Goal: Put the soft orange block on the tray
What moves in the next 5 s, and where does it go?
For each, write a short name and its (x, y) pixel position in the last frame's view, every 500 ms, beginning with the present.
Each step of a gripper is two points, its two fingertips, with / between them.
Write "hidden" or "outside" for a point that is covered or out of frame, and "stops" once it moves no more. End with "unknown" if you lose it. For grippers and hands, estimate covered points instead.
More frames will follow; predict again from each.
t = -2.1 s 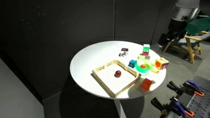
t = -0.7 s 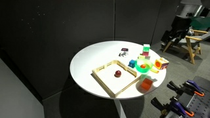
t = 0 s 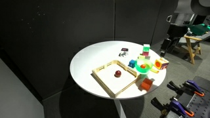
gripper: (169, 53)/(162, 56) (167, 57)/(162, 61) (168, 57)/(163, 61) (174, 54)/(166, 57) (175, 51)/(167, 53) (173, 52)/(164, 53) (174, 52)/(165, 53) (174, 54)/(164, 55) (173, 54)/(164, 55) (173, 55)/(163, 56) (170, 56)/(161, 57)

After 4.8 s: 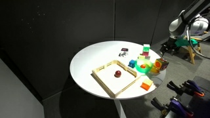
gripper: (171, 55)/(162, 56) (169, 57)/(160, 58) (168, 58)/(159, 59) (167, 58)/(159, 60) (168, 59)/(159, 60) (168, 59)/(159, 61) (168, 60)/(159, 61) (166, 60)/(160, 61) (164, 60)/(161, 61) (165, 60)/(163, 60) (164, 56)/(163, 57)

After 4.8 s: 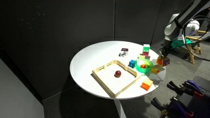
soft multicolored block with orange circle: (163, 61) (161, 59) (156, 57) (151, 57) (147, 58) (145, 58) (143, 59) (141, 59) (138, 59) (135, 59) (131, 60)
gripper: (165, 58)/(163, 58) (163, 55)/(161, 56) (158, 53)/(157, 54) (153, 53)/(152, 53) (148, 54)/(147, 55) (145, 55)/(144, 55) (145, 55)/(144, 55) (144, 55)/(143, 55) (140, 54)/(139, 55) (137, 55)/(136, 55) (133, 56)/(133, 57)

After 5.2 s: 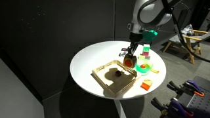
soft multicolored block with orange circle: (130, 61) (126, 63) (123, 65) (121, 68) (120, 71) (121, 73) (122, 75) (124, 76) stops
gripper: (132, 57)/(131, 57) (128, 58)/(127, 58) (125, 59)/(124, 60) (122, 63)/(121, 64) (122, 66)/(121, 67) (122, 68)/(121, 68) (124, 68)/(121, 70) (126, 66)/(119, 70) (127, 63)/(120, 67) (129, 60)/(122, 64) (133, 55)/(125, 60)

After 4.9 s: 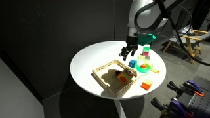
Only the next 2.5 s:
gripper: (132, 56)/(125, 60) (137, 52)/(129, 57) (142, 50)/(135, 55) (148, 49)/(141, 54) (154, 46)/(147, 51) (159, 42)/(152, 46)

